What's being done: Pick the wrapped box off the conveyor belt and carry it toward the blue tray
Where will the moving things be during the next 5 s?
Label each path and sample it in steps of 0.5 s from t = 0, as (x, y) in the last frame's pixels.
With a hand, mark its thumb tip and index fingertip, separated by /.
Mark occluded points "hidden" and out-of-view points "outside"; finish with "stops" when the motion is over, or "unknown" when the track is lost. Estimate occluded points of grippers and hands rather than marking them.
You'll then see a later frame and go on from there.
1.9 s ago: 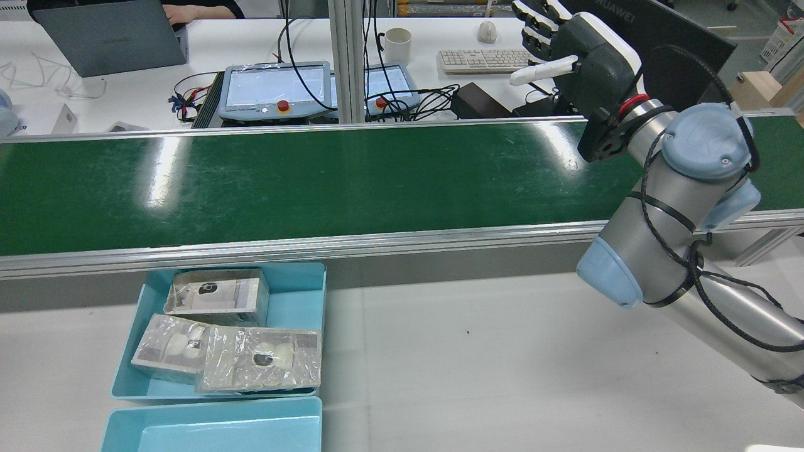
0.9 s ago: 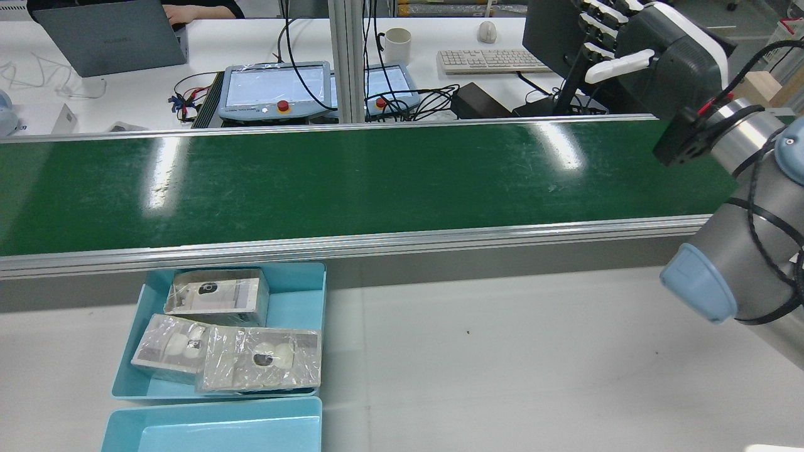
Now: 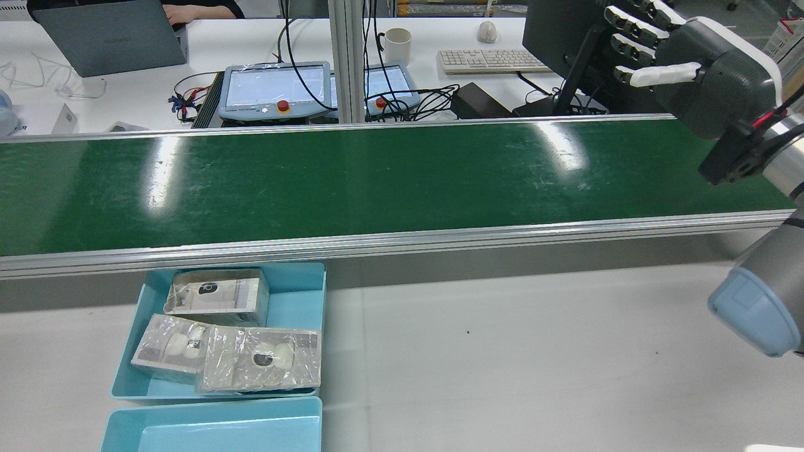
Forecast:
plastic-wrapped white box: hidden hidden hidden hidden (10, 152) (22, 147) (35, 145) (48, 144) (65, 142) (85, 141) (106, 140)
five-fingered robot hand: (617, 75)/(607, 9) (606, 69)/(596, 1) (603, 68)/(593, 1) (601, 67)/(590, 1) (598, 67)/(587, 1) (599, 65)/(588, 1) (601, 62)/(591, 0) (598, 61)/(588, 0) (596, 60)/(586, 0) (594, 62)/(584, 1) (586, 65)/(576, 3)

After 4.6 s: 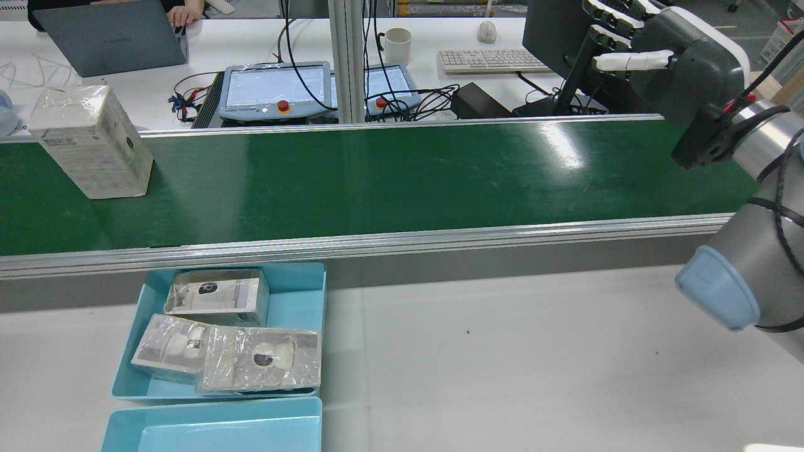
plastic-wrapped white box: (92, 141) (112, 140) (132, 139) (152, 139) (171, 138) (191, 137) (211, 136) (231, 136) (251, 135) (270, 134) (290, 133)
five-fingered robot hand: (593, 63)/(583, 1) (583, 66)/(573, 4) (573, 69)/(563, 6) (565, 70)/(558, 5) (563, 68)/(557, 2) (566, 64)/(561, 0) (567, 67)/(561, 0) (563, 75)/(559, 2) (565, 88)/(561, 10) (561, 104)/(557, 26) (551, 113)/(548, 38)

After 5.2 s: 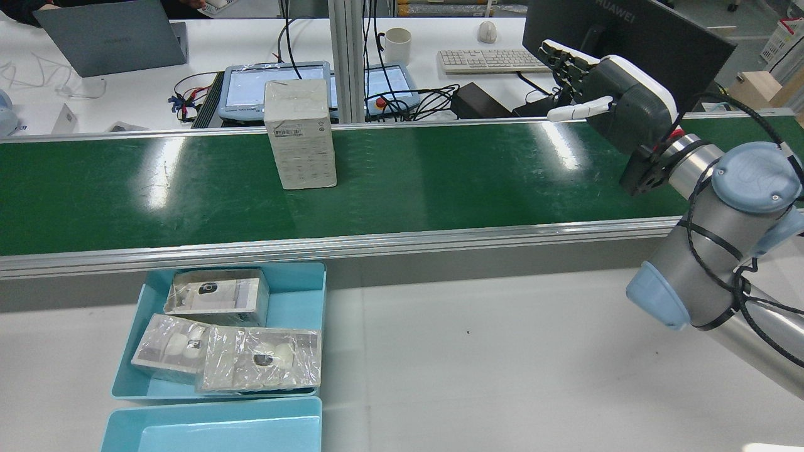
plastic-wrapped white box: (300, 133) (319, 132) (340, 131) (360, 131) (380, 130) (399, 129) (417, 129) (435, 128) (453, 127) (470, 127) (484, 127)
five-fingered robot hand: (548, 116)/(544, 43) (539, 113)/(535, 43) (534, 119)/(532, 50) (530, 125)/(528, 57) (527, 130)/(525, 62) (522, 131)/(521, 63) (514, 132)/(513, 64) (505, 133)/(503, 67) (497, 137)/(495, 71) (490, 143)/(489, 76) (487, 143)/(480, 81)

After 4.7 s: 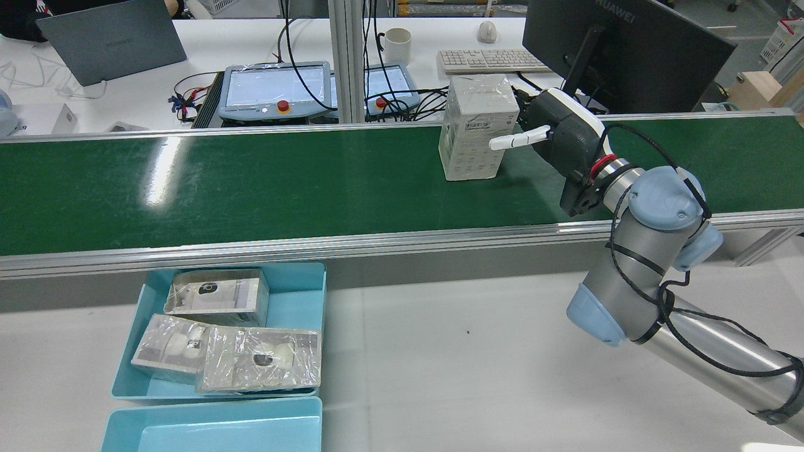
plastic-wrapped white box: (479, 127) (490, 128) (495, 134) (497, 127) (438, 163) (359, 238) (268, 354) (245, 398) (238, 408) (245, 417) (186, 443)
five-fingered robot hand: (489, 144)/(487, 78) (486, 142)/(473, 83) (486, 139)/(460, 88) (486, 120)/(479, 78) (433, 156)/(422, 102) (351, 245)/(337, 169) (247, 397)/(234, 284) (232, 445)/(209, 329) (244, 451)/(196, 326) (240, 451)/(198, 295) (232, 451)/(204, 273)

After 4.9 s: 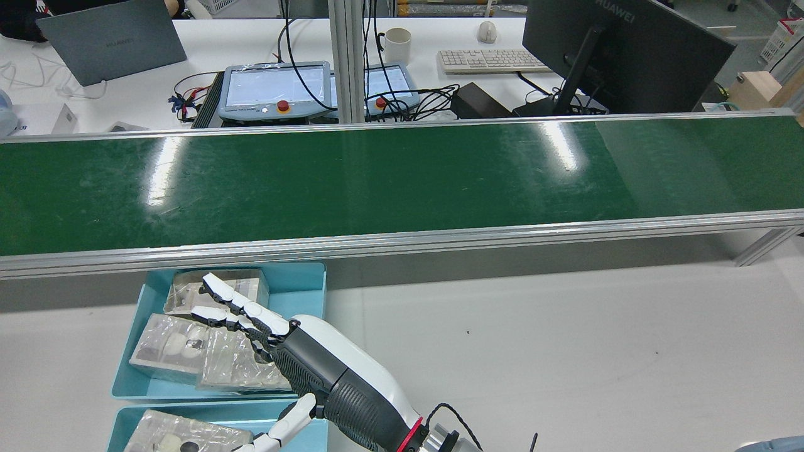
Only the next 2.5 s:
plastic-wrapped white box: hidden hidden hidden (6, 165) (11, 157) (15, 151)
five-fingered robot hand: (232, 451)/(202, 276) (227, 441)/(221, 248) (366, 273)/(357, 122) (500, 138)/(499, 23) (569, 98)/(581, 0) (587, 92)/(601, 0)

